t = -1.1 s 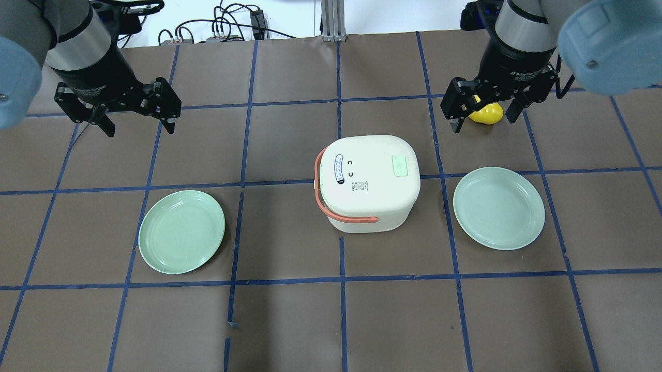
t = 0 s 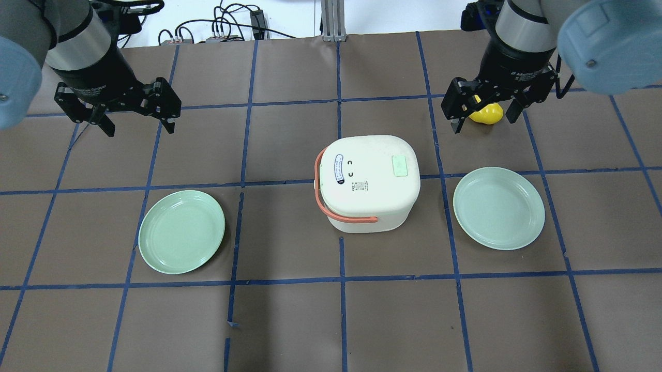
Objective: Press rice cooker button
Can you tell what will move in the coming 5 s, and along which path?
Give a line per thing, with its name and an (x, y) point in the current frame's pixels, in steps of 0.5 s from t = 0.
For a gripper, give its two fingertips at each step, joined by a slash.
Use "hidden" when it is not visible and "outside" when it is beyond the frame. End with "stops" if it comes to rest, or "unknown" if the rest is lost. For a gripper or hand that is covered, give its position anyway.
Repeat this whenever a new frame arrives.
robot's right gripper: (445, 127)/(492, 118) (447, 126)/(494, 117) (446, 126)/(494, 117) (446, 127)/(493, 118) (445, 127)/(493, 118) (433, 137)/(470, 132) (407, 151)/(407, 151) (385, 150)/(385, 150) (384, 152)/(384, 152) (388, 151)/(388, 151) (390, 153)/(390, 153)

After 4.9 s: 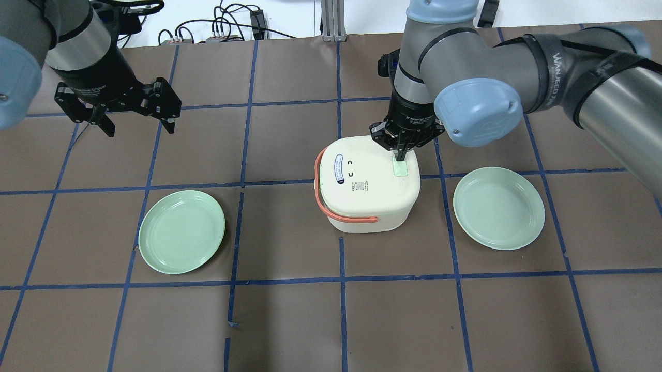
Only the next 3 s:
white rice cooker lid: (369, 174) (369, 174) (369, 173) (358, 159) (347, 154) (336, 152) (325, 151)
robot's right gripper: (390, 152)/(390, 152) (390, 156)/(390, 156) (392, 155)/(392, 155) (409, 134)/(415, 133) (438, 117)/(484, 112) (444, 121)/(494, 114) (443, 120)/(493, 113)

